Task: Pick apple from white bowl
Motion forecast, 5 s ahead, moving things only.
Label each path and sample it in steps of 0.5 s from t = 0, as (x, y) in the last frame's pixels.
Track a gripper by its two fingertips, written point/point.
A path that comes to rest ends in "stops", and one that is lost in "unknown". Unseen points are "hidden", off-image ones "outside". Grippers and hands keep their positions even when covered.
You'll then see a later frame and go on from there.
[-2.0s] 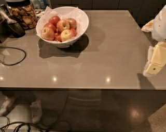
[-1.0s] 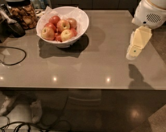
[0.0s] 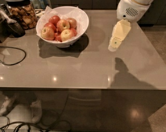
robot gripper: (112, 50)/(119, 18) (103, 45)/(111, 15) (89, 40)/(97, 11) (75, 36)/(84, 9) (69, 34)/(79, 9) (60, 31)/(71, 10) (51, 28)/(64, 11) (53, 32)/(68, 17) (57, 36)/(73, 26) (57, 36)/(74, 27) (57, 34)/(74, 26)

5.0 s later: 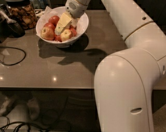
robot gripper: (57, 34)/(74, 26) (58, 33)/(75, 25) (59, 33)/(74, 26) (60, 34)/(73, 28) (60, 36)/(73, 30) (60, 39)/(74, 32) (61, 41)/(74, 35) (62, 41)/(74, 35) (64, 41)/(73, 36) stops

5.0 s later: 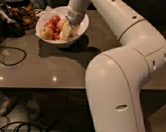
red-yellow apple: (65, 35) (63, 36) (61, 36) (61, 36) (65, 36) stops
robot gripper: (65, 40)/(73, 36) (64, 34)/(69, 31) (65, 33)/(67, 31) (65, 33)/(67, 31) (60, 36)/(70, 29) (54, 35)/(76, 24) (53, 35)/(75, 24) (48, 36)/(73, 25) (46, 37)/(73, 27) (45, 38)/(74, 28) (46, 38)/(74, 29)

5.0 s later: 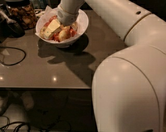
robot gripper: (46, 38)/(74, 29) (48, 38)/(76, 30) (50, 38)/(78, 31) (52, 38)/(77, 31) (53, 39)/(75, 32) (54, 39)/(74, 32) (54, 40)/(73, 33) (55, 40)/(73, 33) (57, 40)/(72, 34) stops

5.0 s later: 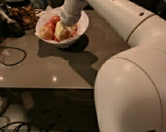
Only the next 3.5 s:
red-yellow apple: (65, 35) (64, 34) (64, 32) (64, 29) (63, 26) (60, 21) (58, 17) (57, 15)
robot gripper: (58, 39)/(72, 33) (57, 36)/(71, 31) (57, 33)/(72, 29) (57, 30)/(72, 26) (57, 25)/(71, 23) (54, 20)/(68, 18) (51, 16)/(66, 15) (51, 13)/(66, 13)

